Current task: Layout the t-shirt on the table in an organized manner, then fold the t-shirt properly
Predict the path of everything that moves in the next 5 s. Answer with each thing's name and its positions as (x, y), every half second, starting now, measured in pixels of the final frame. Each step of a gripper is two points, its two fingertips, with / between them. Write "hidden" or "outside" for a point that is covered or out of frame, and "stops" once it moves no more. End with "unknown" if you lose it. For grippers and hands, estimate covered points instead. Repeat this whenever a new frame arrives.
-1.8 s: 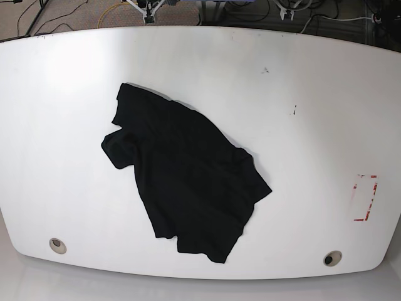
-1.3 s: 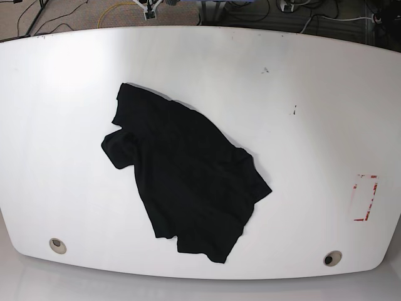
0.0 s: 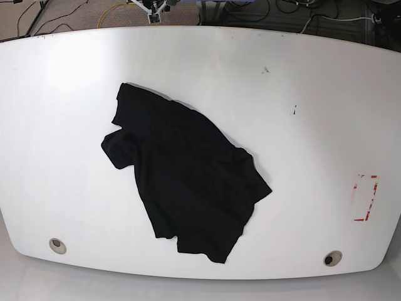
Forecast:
robot's left gripper: outside outside outside outside outside (340, 18)/(334, 18) (354, 49)/(348, 48) (349, 74)/(342, 74) (347, 91)/(333, 90) stops
robot's right gripper: (164, 8)/(160, 9) (163, 4)/(158, 5) outside outside outside outside/(131, 0) (137, 31)/(131, 31) (161, 77)/(155, 79) (220, 126)/(203, 133) (232, 145)/(205, 160) (240, 146)/(217, 164)

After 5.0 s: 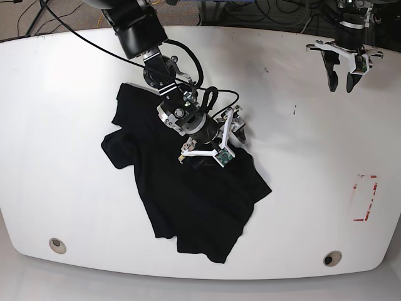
black t-shirt: (185, 172) (185, 172) (185, 172) (185, 173) (191, 178) (199, 180) stops
robot's left gripper: (349, 93)/(335, 92) (349, 92)/(335, 91) (349, 91)/(335, 90) (348, 92)/(334, 91) (307, 109)/(293, 105) (269, 154)/(255, 150) (278, 168)/(251, 164) (283, 184)/(259, 186) (280, 196)/(257, 200) (274, 198)/(252, 202) (263, 194)/(256, 195)
robot's right gripper: (240, 146)/(217, 164) (239, 150)/(217, 167) (228, 157)/(227, 158) (223, 168)/(222, 169) (215, 213)/(213, 214) (208, 240)/(206, 241) (205, 242)/(203, 243) (206, 242)/(204, 243) (206, 241)/(204, 242) (206, 242)/(205, 243) (195, 240)/(194, 241)

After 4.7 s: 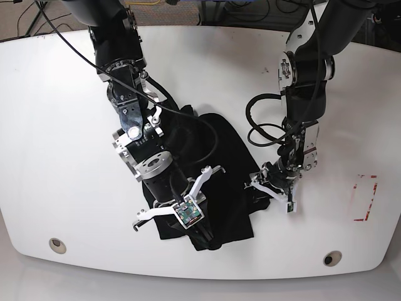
black t-shirt: (202, 180) (200, 179) (195, 175) (211, 173) (223, 196) (251, 241) (246, 270) (230, 218) (234, 152) (232, 124) (233, 121)
robot's left gripper: (267, 195)/(254, 197) (260, 193)/(259, 193) (274, 187)/(274, 187) (319, 189)/(318, 189) (347, 221)/(347, 221) outside outside outside (387, 144)/(387, 144) (377, 106)/(377, 106) (375, 98)/(375, 97)
robot's right gripper: (205, 240)/(203, 241) (188, 242)/(187, 243) (153, 245)/(152, 245) (116, 251)/(114, 251) (104, 277)/(103, 277) outside outside (62, 240)/(61, 240) (92, 156)/(91, 156) (109, 118)/(105, 117) (123, 102)/(106, 99)

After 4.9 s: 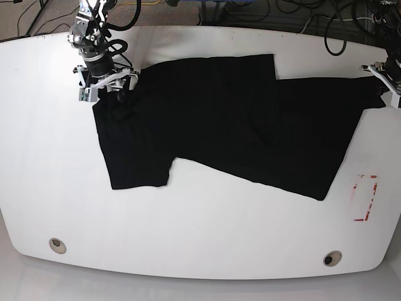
black t-shirt: (233, 121) (233, 121) (233, 121) (233, 121) (233, 121) (233, 121) (232, 122) (236, 146) (240, 171) (236, 212) (240, 269)
robot's left gripper: (375, 98)/(375, 97) (375, 98)/(375, 98) (376, 99)/(375, 99) (376, 100)/(376, 100) (376, 100)/(375, 100) (371, 105)/(371, 105) (365, 130)/(365, 130) (381, 170)/(381, 170) (396, 212)/(396, 212) (400, 260)/(400, 260) outside
robot's right gripper: (123, 104)/(106, 101) (143, 94)/(124, 93) (153, 89)/(136, 86) (159, 85)/(142, 83) (160, 78)/(148, 77) (158, 76)/(157, 76) (162, 79)/(161, 79) (139, 106)/(137, 106) (105, 162)/(104, 163) (73, 232)/(71, 233) outside

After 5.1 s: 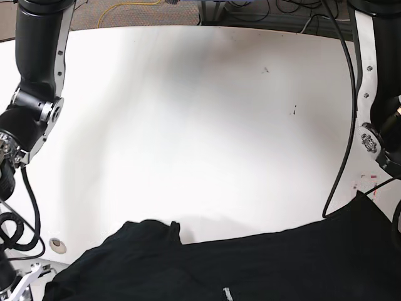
black t-shirt: (241, 281) (238, 270) (221, 200) (215, 144) (218, 124) (219, 120) (220, 117) (218, 122) (218, 120) stops
robot's left gripper: outside outside (370, 215)/(369, 215) (360, 127)/(360, 127) (355, 77)/(355, 77) (358, 81)/(357, 81) (364, 85)/(364, 85) (361, 85)/(361, 85) (358, 84)/(358, 84) stops
robot's right gripper: outside (43, 299)/(41, 299) (76, 193)/(74, 194) (104, 117)/(102, 118) (107, 82)/(106, 82) (107, 76)/(106, 76) (96, 82)/(95, 83) (88, 97)/(87, 97) (113, 81)/(92, 89) (127, 70)/(106, 73) (125, 50)/(105, 52)

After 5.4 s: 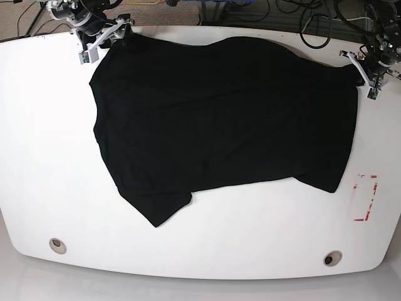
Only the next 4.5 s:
black t-shirt: (218, 117) (218, 116) (218, 114) (215, 108) (216, 109) (217, 111) (218, 121) (220, 128) (220, 131) (221, 133)
robot's left gripper: (358, 84)/(358, 84) (358, 84)/(358, 84) (358, 84)/(358, 84) (357, 81)/(357, 81) (358, 70)/(358, 70) (364, 91)/(364, 91) (368, 98)/(368, 98) (367, 108)/(367, 108) (367, 115)/(367, 115) (367, 115)/(367, 115)
robot's right gripper: (131, 46)/(112, 47) (143, 52)/(125, 53) (138, 46)/(137, 46) (123, 33)/(122, 33) (115, 35)/(113, 35) (109, 50)/(108, 50) (112, 61)/(111, 61) (112, 82)/(111, 82) (114, 91)/(113, 91) (116, 99)/(115, 99)

